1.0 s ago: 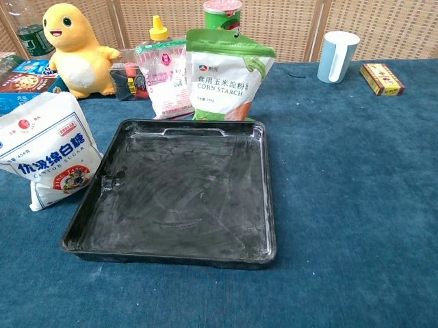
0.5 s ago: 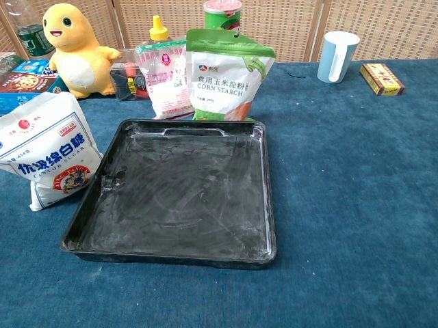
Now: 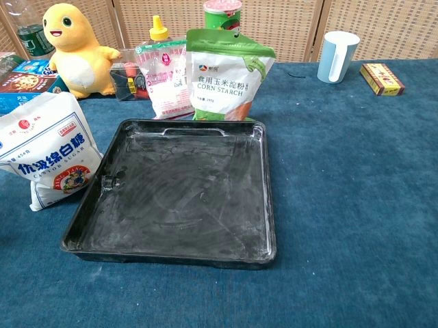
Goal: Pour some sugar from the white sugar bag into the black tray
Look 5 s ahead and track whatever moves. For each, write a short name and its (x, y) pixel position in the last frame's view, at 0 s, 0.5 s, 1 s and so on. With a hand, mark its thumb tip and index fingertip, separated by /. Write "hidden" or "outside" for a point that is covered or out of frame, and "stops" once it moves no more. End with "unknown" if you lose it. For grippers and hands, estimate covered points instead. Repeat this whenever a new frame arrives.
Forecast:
white sugar bag: (49, 149) (49, 149) (53, 145) (45, 129) (48, 117) (68, 114) (95, 115) (108, 118) (104, 128) (91, 121) (74, 95)
five-fingered robot hand: outside (55, 201)/(17, 142) (74, 187)/(49, 133) (60, 173)/(41, 116) (42, 155)/(48, 95) (40, 128)/(84, 87) (66, 107)/(120, 88) (84, 97)/(135, 91) (82, 98)/(133, 99) (68, 102)/(114, 93) (47, 106)/(79, 67)

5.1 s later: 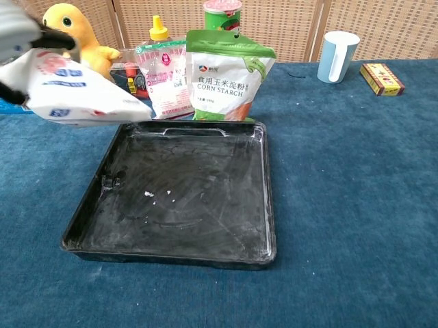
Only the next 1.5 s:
white sugar bag: (70, 90) (49, 109) (71, 136) (73, 164)
five-fingered robot hand: (42, 107)/(73, 61) (26, 138)/(24, 87) (48, 159)/(42, 118) (44, 159)/(36, 92)

